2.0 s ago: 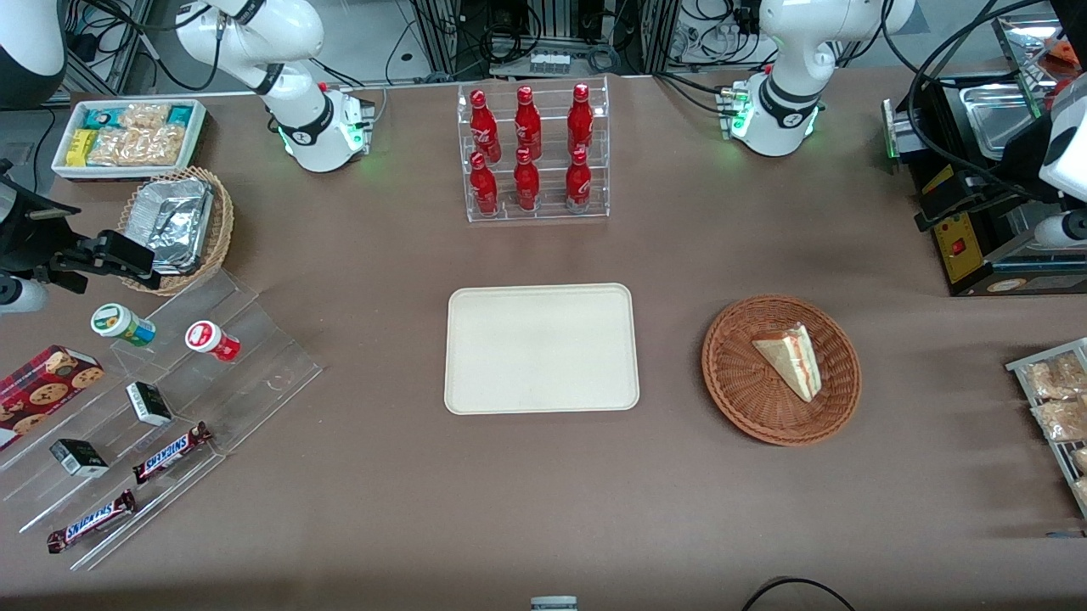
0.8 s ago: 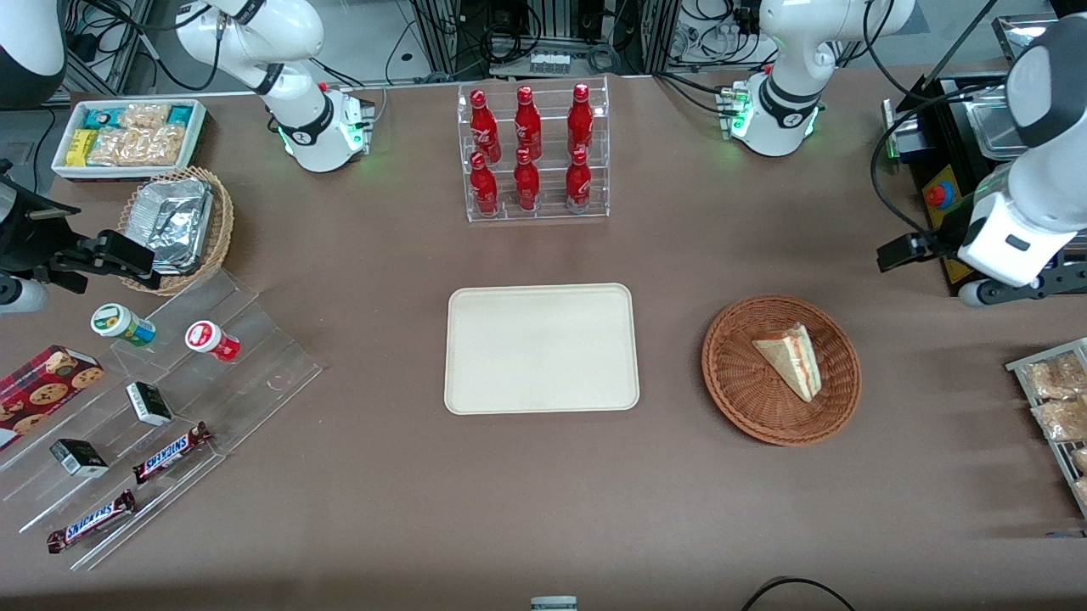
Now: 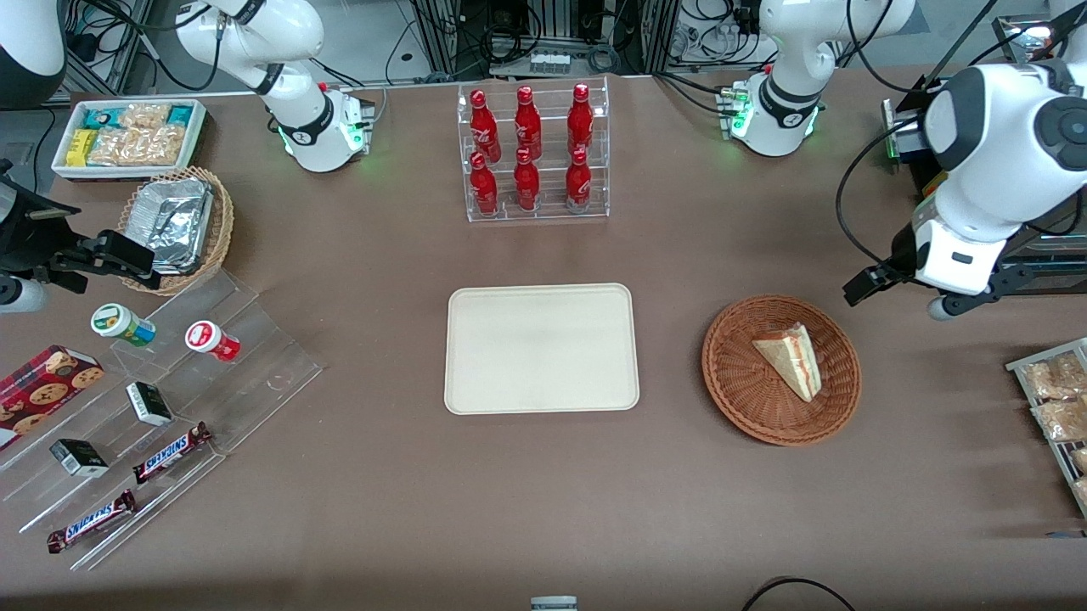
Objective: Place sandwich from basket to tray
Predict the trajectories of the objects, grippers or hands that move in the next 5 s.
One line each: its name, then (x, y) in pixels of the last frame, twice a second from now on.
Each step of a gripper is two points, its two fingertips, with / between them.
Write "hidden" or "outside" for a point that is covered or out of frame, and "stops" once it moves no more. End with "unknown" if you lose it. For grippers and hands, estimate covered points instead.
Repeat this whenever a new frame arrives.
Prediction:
triangular sandwich: (791, 360) (791, 360) (791, 360) (791, 360) (791, 360) (791, 360) (793, 361) (781, 359) (767, 357) (711, 342) (656, 332)
gripper: (852, 301)/(899, 279) (825, 314)/(869, 291) (806, 332)/(849, 310) (796, 345)/(837, 323) (780, 353)/(819, 332) (781, 353)/(801, 342) (788, 352)/(798, 346) (801, 349)/(808, 345) (767, 341)/(775, 338) (712, 323)/(720, 322) (656, 302)/(665, 303)

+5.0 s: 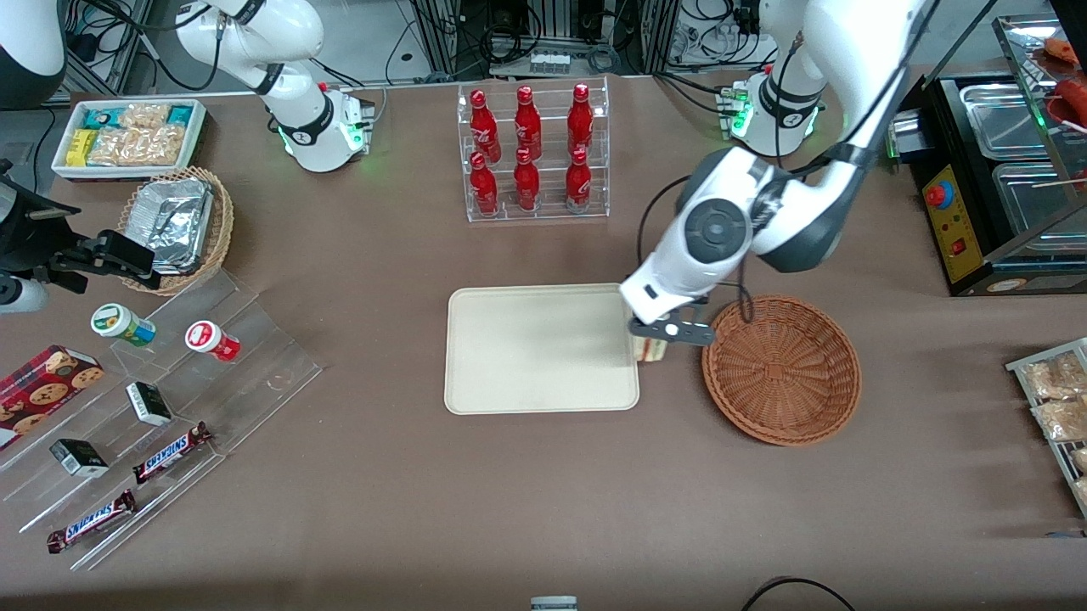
triangular sandwich: (652, 331) (605, 334) (581, 342) stops
gripper: (653, 302)/(661, 303) (606, 311)/(614, 312) (582, 322)/(590, 323) (584, 330)/(591, 331) (567, 331)/(597, 333) (558, 338)/(604, 338) (565, 347)/(614, 345) (654, 376)/(710, 365) (749, 373)/(812, 362) (860, 344)/(934, 340) (923, 285)/(999, 280)

